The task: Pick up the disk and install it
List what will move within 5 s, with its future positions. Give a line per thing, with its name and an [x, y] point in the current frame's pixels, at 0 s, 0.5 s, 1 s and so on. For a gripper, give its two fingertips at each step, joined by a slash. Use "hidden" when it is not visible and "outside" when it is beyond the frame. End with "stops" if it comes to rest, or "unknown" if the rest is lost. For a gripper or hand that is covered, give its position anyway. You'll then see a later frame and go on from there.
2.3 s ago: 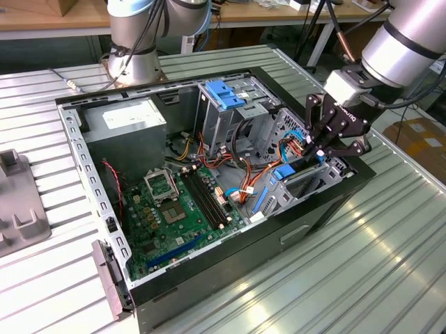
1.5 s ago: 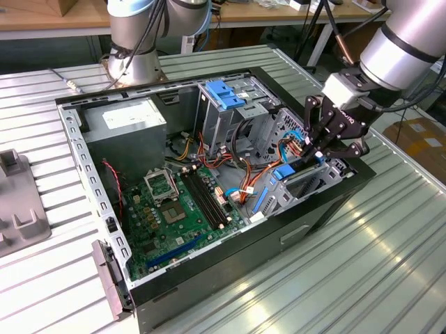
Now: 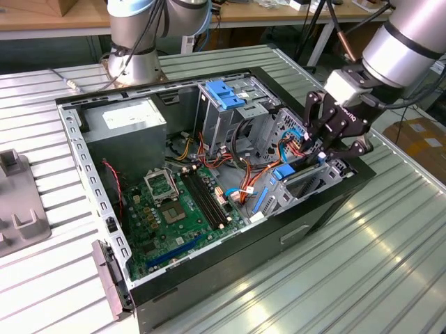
gripper: [306, 150]/[314, 159] [309, 146]/[316, 154] [314, 147]/[316, 149] [321, 146]/[321, 146] [326, 143]/[326, 143] [327, 143]/[327, 143] [327, 143]/[327, 143] [327, 143]/[327, 143] [322, 138]/[332, 149] [320, 135]/[334, 151] [322, 132]/[336, 148]

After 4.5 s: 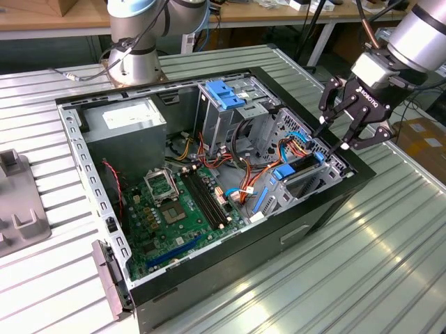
gripper: [320, 135]/[334, 151] [322, 132]/[336, 148] [322, 130]/[336, 146] [318, 131]/[332, 147] [313, 133]/[328, 149] [311, 134]/[325, 150] [310, 135]/[324, 152] [309, 137]/[323, 153] stops

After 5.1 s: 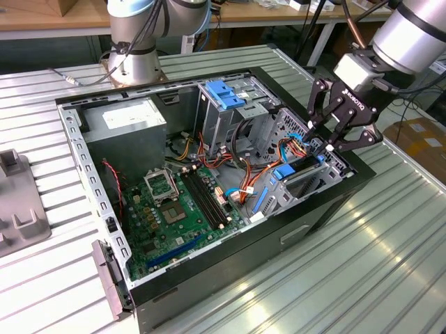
black cable connector: [309, 148] [309, 150] [307, 151] [305, 152] [301, 153] [299, 155] [298, 156] stops
gripper: [309, 140]/[320, 153] [313, 145]/[315, 148] [313, 146]/[315, 148] [307, 148]/[310, 151] [304, 149]/[306, 151] [302, 151]/[304, 154] [302, 152]/[304, 154] [304, 151]/[306, 154] [305, 153]/[307, 156] stops

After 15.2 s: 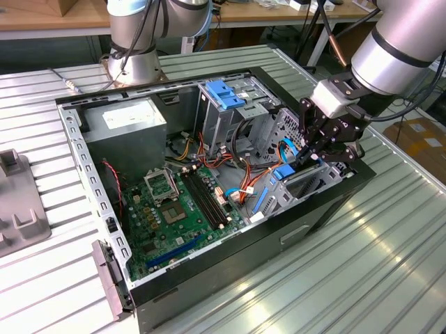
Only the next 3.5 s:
gripper: [304, 159]/[306, 161] [304, 159]/[306, 161] [302, 156]/[308, 164] [303, 154]/[309, 162] [305, 147]/[312, 155] [306, 144]/[312, 152] [317, 144]/[317, 144] [321, 142]/[321, 142]

